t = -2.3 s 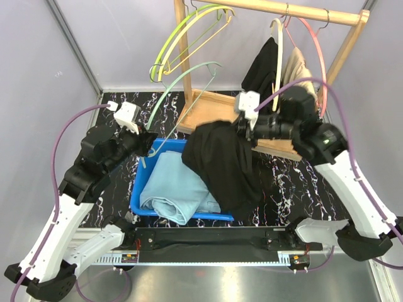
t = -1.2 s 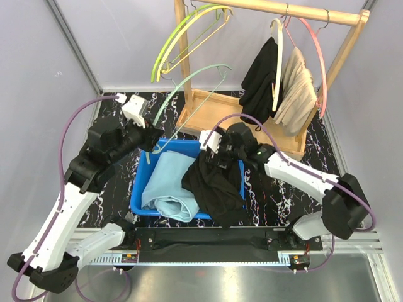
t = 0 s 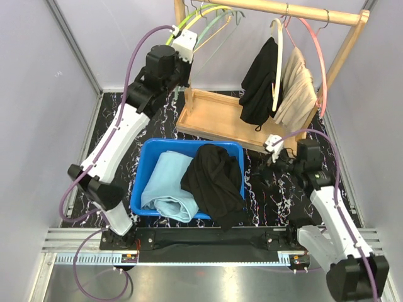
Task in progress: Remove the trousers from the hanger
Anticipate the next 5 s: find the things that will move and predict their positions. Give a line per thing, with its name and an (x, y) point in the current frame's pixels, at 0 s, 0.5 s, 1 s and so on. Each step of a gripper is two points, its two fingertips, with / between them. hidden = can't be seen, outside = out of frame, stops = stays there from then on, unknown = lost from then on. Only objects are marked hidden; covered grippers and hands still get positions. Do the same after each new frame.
mint green hanger: (205, 42) (205, 36) (204, 38) (202, 41) (205, 39) (204, 40) (202, 40) (202, 39) (203, 36) (199, 34) (198, 34)
black drawstring trousers: (261, 84) (261, 84) (261, 84) (261, 84) (261, 84) (261, 84) (263, 79) (264, 70) (235, 69) (231, 75) (228, 77)
cream hanger: (277, 60) (277, 60) (277, 60) (277, 60) (277, 60) (277, 60) (272, 56) (263, 50) (238, 43) (228, 42) (225, 42)
pink hanger: (311, 62) (311, 62) (311, 62) (311, 62) (311, 62) (311, 62) (310, 62) (308, 61) (305, 56) stops
robot's left gripper: (186, 67)/(189, 68) (194, 56)/(197, 57) (185, 55)/(205, 60) (188, 50)/(213, 53) (241, 70)/(261, 69) (265, 82)/(288, 84) (262, 79)/(265, 79) (251, 70)/(254, 71) (230, 59)/(232, 60) (220, 55)/(223, 56) (220, 53)/(223, 54)
robot's right gripper: (253, 174)/(265, 157) (258, 170)/(272, 152) (260, 169)/(274, 152) (261, 168)/(276, 151) (262, 167)/(276, 150) (262, 167)/(277, 150) (263, 167)/(277, 150) (263, 166)/(278, 150) (263, 166)/(278, 150) (264, 167)/(278, 146) (263, 159)/(276, 136)

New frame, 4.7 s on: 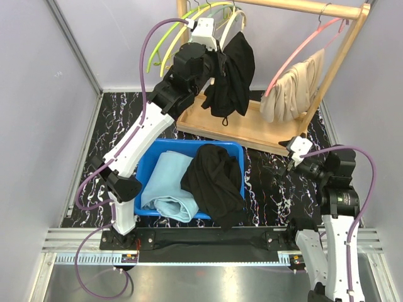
mint green hanger: (198, 34) (198, 34) (200, 34) (205, 38) (205, 38) (204, 38) stops
black drawstring trousers: (230, 77) (227, 77) (235, 79) (240, 74) (236, 77) (233, 81) (227, 88) (221, 96) (224, 74) (236, 87) (220, 132)
cream hanger: (225, 42) (225, 42) (231, 41) (231, 38) (228, 41) (223, 46) (217, 55) (212, 66) (205, 76) (206, 87) (208, 81)
pink hanger: (303, 54) (305, 55) (306, 58) (308, 62) stops
robot's left gripper: (220, 55)/(223, 55) (220, 52)/(222, 53) (222, 52)/(225, 53) (220, 49)/(223, 50) (216, 53)/(219, 53) (206, 63)/(208, 64) (199, 74)/(201, 75) (193, 86)/(196, 87) (181, 99)/(183, 100) (182, 104)/(184, 105) (182, 99)/(184, 100)
robot's right gripper: (264, 165)/(278, 143) (263, 156)/(276, 132) (263, 147)/(276, 124) (263, 138)/(276, 114) (258, 133)/(269, 109) (237, 129)/(247, 105) (219, 97)/(237, 78) (227, 77)/(228, 77) (239, 36)/(239, 36) (247, 40)/(247, 40) (219, 101)/(219, 101)

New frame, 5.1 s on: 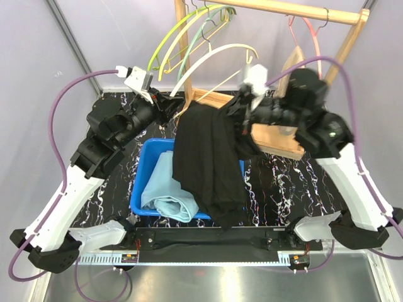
black drawstring trousers: (210, 150) (192, 177) stops
cream hanger: (208, 77) (198, 79) (195, 89) (204, 83) (214, 68) (223, 38) (222, 40) (221, 42) (222, 41) (217, 42) (219, 43)
robot's left gripper: (180, 97)/(183, 98) (170, 101)/(173, 103) (167, 110)/(169, 111) (180, 107)/(182, 109) (194, 82)/(197, 83) (207, 53)/(210, 54) (209, 63)/(211, 64) (200, 63)/(214, 66) (186, 63)/(210, 71) (161, 99)/(185, 110) (158, 117)/(180, 129)
robot's right gripper: (208, 116)/(208, 116) (188, 165)/(188, 161) (190, 177)/(190, 153) (221, 160)/(223, 134) (244, 162)/(255, 144) (257, 158)/(272, 142) (258, 157)/(273, 142) (264, 154)/(280, 136) (292, 111)/(321, 99) (309, 57)/(336, 58) (310, 62)/(316, 63)

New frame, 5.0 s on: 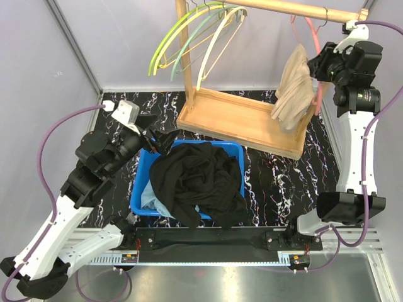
beige trousers: (294, 90) (294, 86) (289, 92) (282, 104) (277, 120) (274, 124) (253, 120) (152, 111) (194, 167) (207, 181) (205, 181)
pink hanger: (311, 60) (310, 55) (305, 60) (298, 69) (291, 86) (292, 98) (298, 108) (302, 113) (299, 113) (293, 100) (303, 67)
robot's left gripper: (158, 117)/(180, 129) (188, 115)/(205, 135) (229, 109)/(244, 133) (264, 112)/(277, 136) (265, 108)/(279, 127) (269, 115)/(269, 116) (254, 87)/(254, 87) (168, 48)/(169, 49) (189, 131)/(190, 131) (184, 167)/(192, 170) (165, 162)/(184, 170)
robot's right gripper: (310, 62)/(316, 63) (309, 54)/(311, 54) (304, 58)/(306, 58) (298, 76)/(300, 76) (293, 99)/(295, 99) (296, 107)/(298, 106) (300, 114)/(302, 114) (302, 117)/(304, 117) (300, 118)/(303, 117) (292, 114)/(294, 114) (305, 69)/(307, 69)

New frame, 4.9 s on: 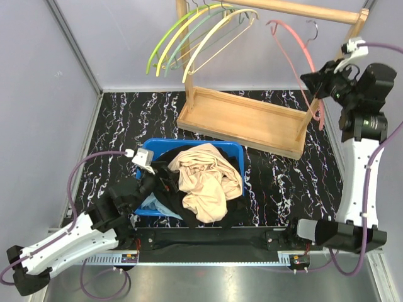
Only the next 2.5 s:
pink hanger: (301, 70) (312, 56) (314, 62) (317, 65) (316, 64) (314, 63)
robot's left gripper: (167, 163)/(186, 170) (153, 160)/(173, 168) (145, 157)/(166, 164) (134, 152)/(158, 157) (121, 127)/(148, 125) (108, 119)/(131, 111)
robot's right gripper: (303, 75)/(305, 75) (309, 57)/(311, 57) (306, 65)/(318, 67) (317, 82)/(347, 80) (344, 94)/(377, 101) (363, 104)/(397, 119)

